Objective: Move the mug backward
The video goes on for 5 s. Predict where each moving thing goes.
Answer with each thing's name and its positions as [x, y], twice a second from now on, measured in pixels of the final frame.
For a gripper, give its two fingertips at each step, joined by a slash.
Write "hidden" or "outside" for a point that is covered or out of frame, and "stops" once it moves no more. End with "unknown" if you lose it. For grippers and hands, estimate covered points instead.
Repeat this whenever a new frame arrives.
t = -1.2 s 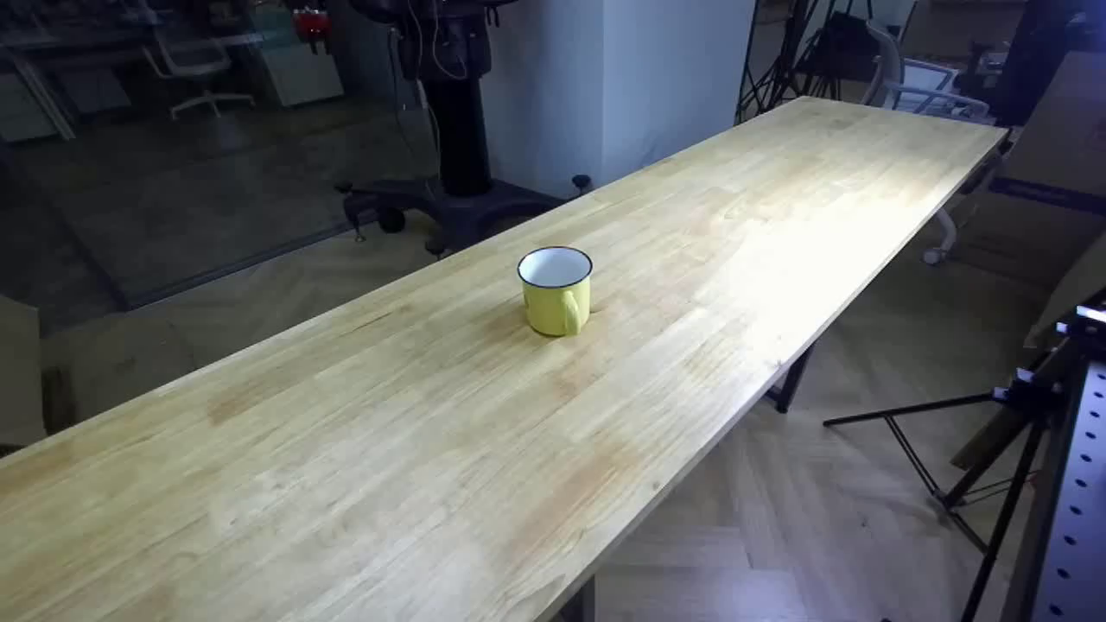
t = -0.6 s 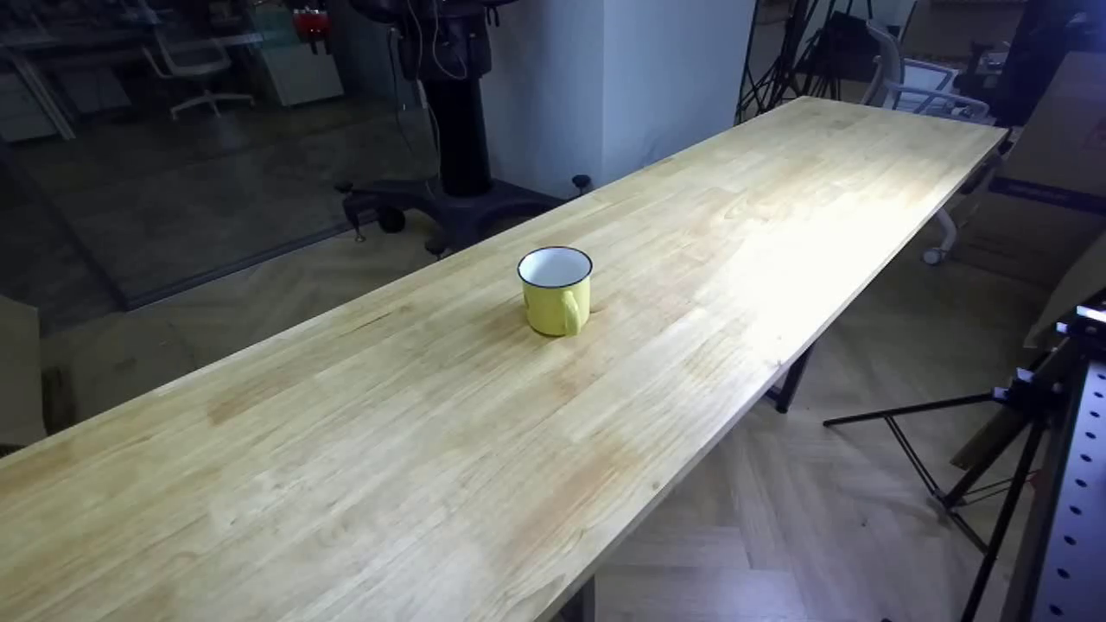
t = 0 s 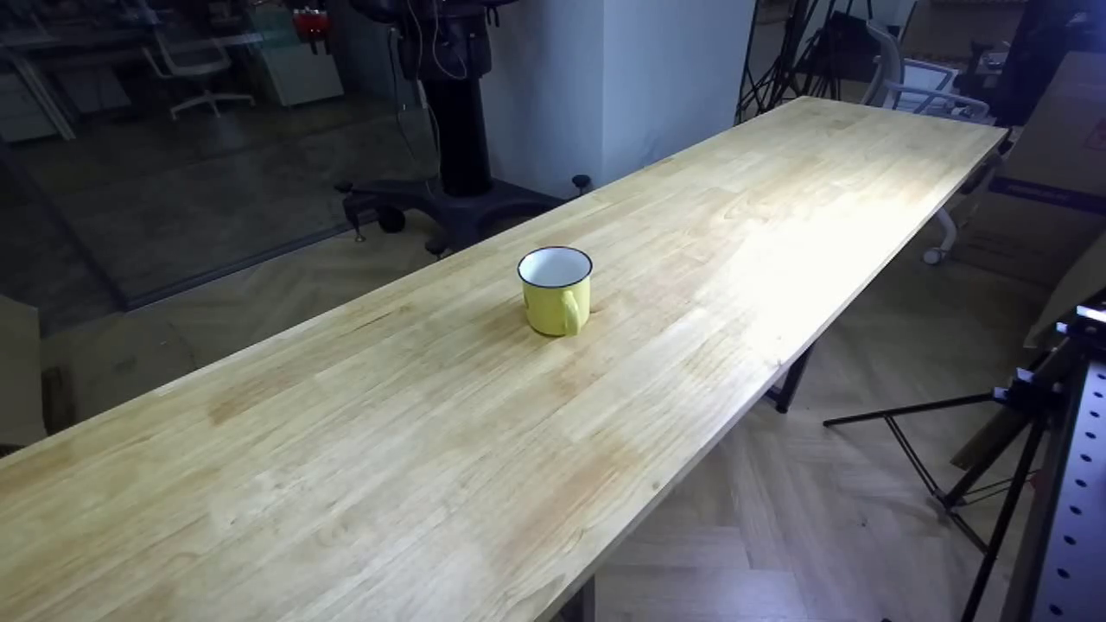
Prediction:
gripper: outside outside outside outside [800, 25]/[727, 18] [716, 141]/[651, 148] [663, 191]/[601, 200] [646, 222]/[586, 237] [647, 235]/[596, 266] [640, 227]/[596, 261] [597, 224]/[555, 255]

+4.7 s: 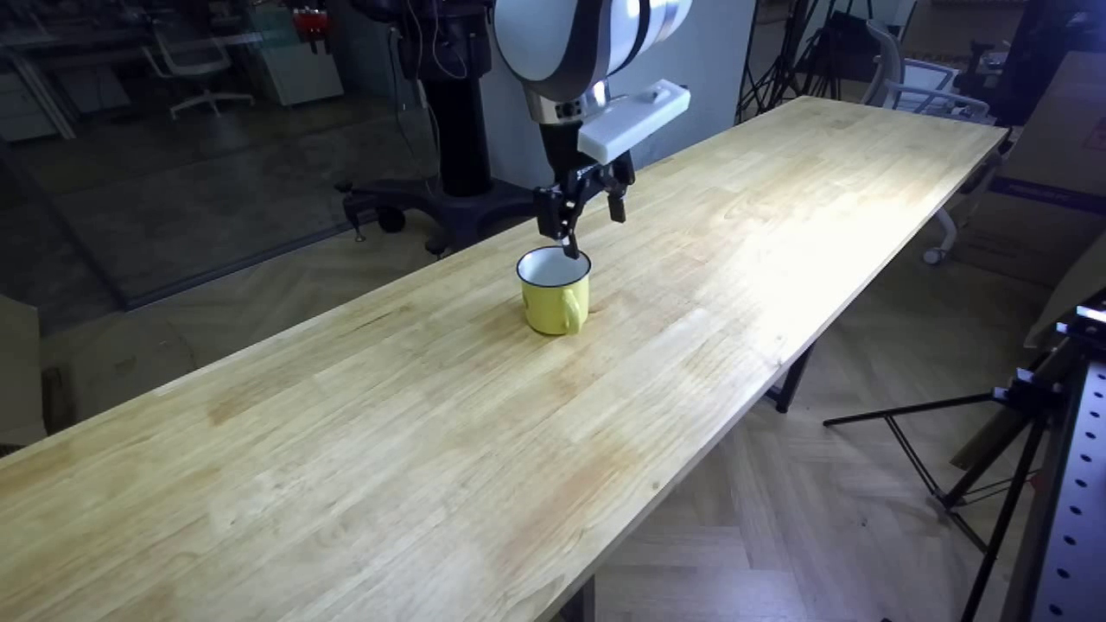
yellow mug: [553, 290] [553, 290] [555, 291] [569, 299] [575, 303] [583, 311] [607, 332] [628, 344] [634, 345] [641, 347] [645, 347]
gripper: [617, 222]/[574, 255] [594, 227]/[553, 255] [596, 251]/[572, 264] [594, 273]/[588, 276] [599, 283]/[595, 285] [604, 287]/[600, 289] [641, 315]/[635, 317] [665, 323]/[659, 326] [679, 326]/[668, 329] [696, 294]/[650, 305] [705, 264]/[639, 282]

